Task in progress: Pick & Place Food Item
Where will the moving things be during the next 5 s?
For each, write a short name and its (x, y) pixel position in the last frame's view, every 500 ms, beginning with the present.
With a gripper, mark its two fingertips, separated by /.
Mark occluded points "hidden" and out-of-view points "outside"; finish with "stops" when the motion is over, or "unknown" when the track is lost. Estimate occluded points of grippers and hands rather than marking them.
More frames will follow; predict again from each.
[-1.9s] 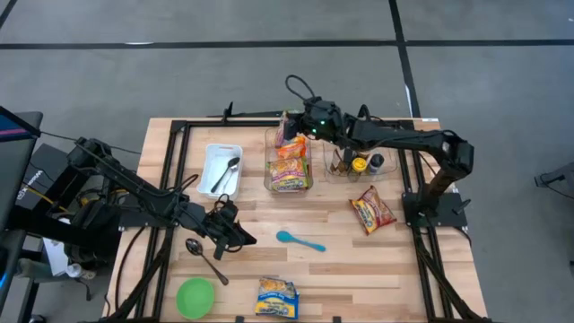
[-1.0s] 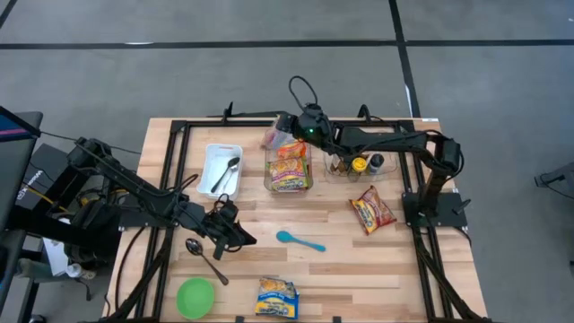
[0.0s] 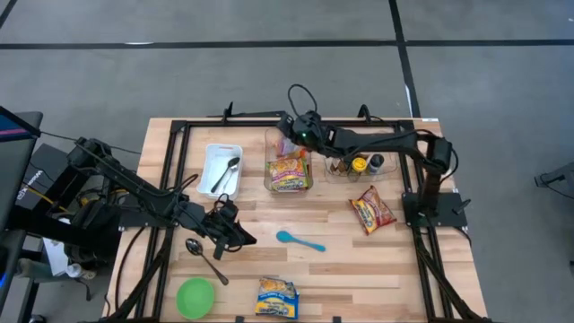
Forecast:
pink ramen packet: (290, 144) (285, 139) (279, 135) (275, 133) (277, 142) (283, 150) (287, 156) (289, 161) stops
robot's right gripper: (283, 128)/(283, 128) (276, 121)/(276, 121) (279, 116)/(279, 116) (278, 114)/(278, 114) (277, 126)/(277, 126) (279, 141)/(279, 141) (286, 148)/(286, 148) (297, 147)/(297, 147) (306, 150)/(306, 150) (304, 157)/(304, 157) (304, 161)/(310, 158)

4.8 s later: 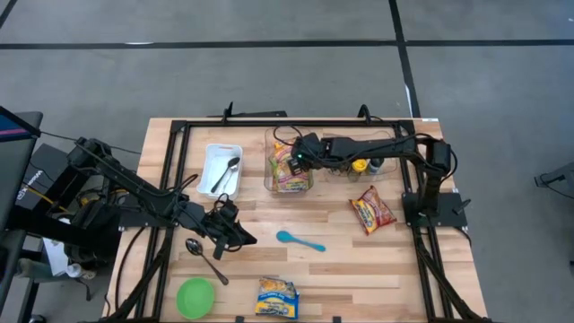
robot's right gripper: (304, 160)/(308, 158) (296, 151)/(301, 148) (290, 150)/(293, 147) (286, 163)/(287, 163) (286, 176)/(286, 176) (280, 172)/(280, 172) (283, 164)/(283, 164) (290, 167)/(290, 167) (291, 156)/(291, 156) (298, 153)/(298, 153) (303, 155)/(303, 155)

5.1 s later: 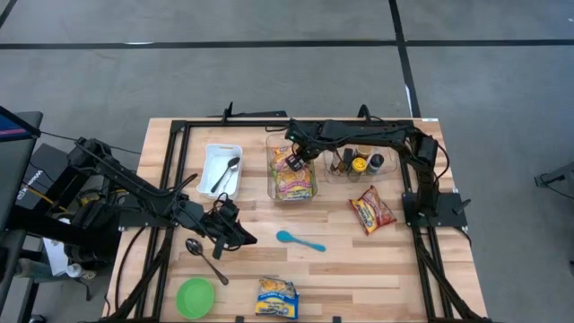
robot's right gripper: (302, 155)/(302, 155) (303, 150)/(303, 150) (304, 143)/(304, 143) (314, 156)/(314, 156) (325, 175)/(325, 175) (341, 185)/(341, 185) (354, 190)/(354, 190) (350, 215)/(350, 215) (331, 245)/(331, 245) (317, 244)/(317, 244) (332, 226)/(332, 226)

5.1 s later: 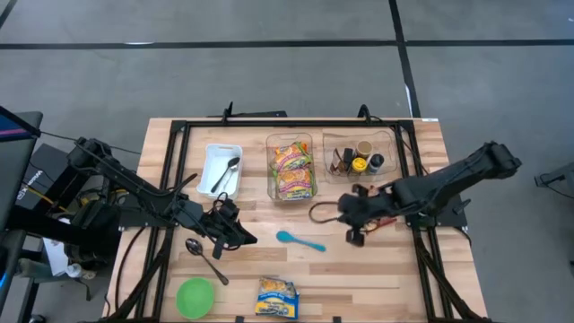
robot's right gripper: (338, 222)/(338, 222) (364, 210)/(364, 210) (361, 210)/(361, 210) (370, 208)/(370, 208) (386, 206)/(386, 206) (380, 207)/(380, 207) (379, 207)/(379, 207) (364, 213)/(364, 213) (360, 212)/(360, 212) (376, 214)/(376, 214) (376, 216)/(376, 216)

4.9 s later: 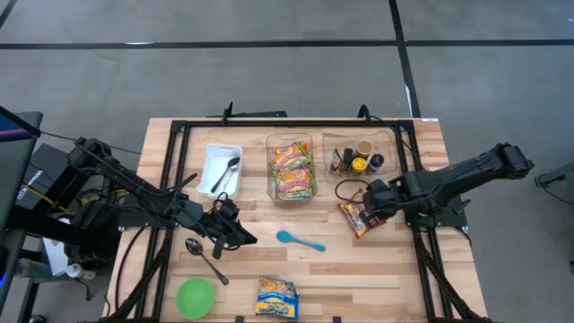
red ramen packet: (361, 214) (361, 214) (361, 214) (357, 214) (353, 214) stops
robot's right gripper: (375, 214)/(375, 214) (378, 217)/(378, 217) (380, 220)/(384, 217) (375, 222)/(384, 214) (370, 226)/(378, 219) (354, 229)/(360, 224) (360, 236)/(368, 233) stops

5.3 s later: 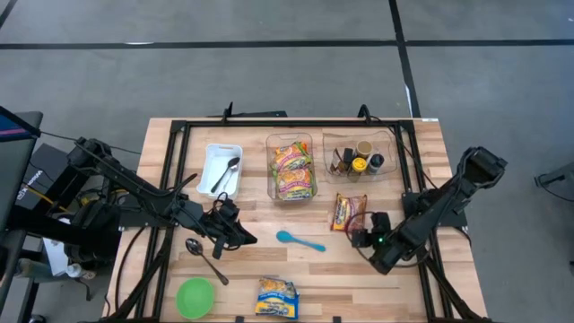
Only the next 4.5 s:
red ramen packet: (349, 214) (348, 212) (347, 211) (347, 211) (348, 212) (344, 221) (340, 230) (333, 231) (317, 203) (308, 186)
robot's right gripper: (356, 237)/(363, 238) (355, 234)/(361, 234) (354, 231)/(361, 231) (356, 230)/(360, 230) (357, 231)/(357, 231) (352, 237)/(352, 237) (354, 237)/(354, 237) (343, 233)/(343, 233) (328, 205)/(328, 205) (316, 166)/(316, 166)

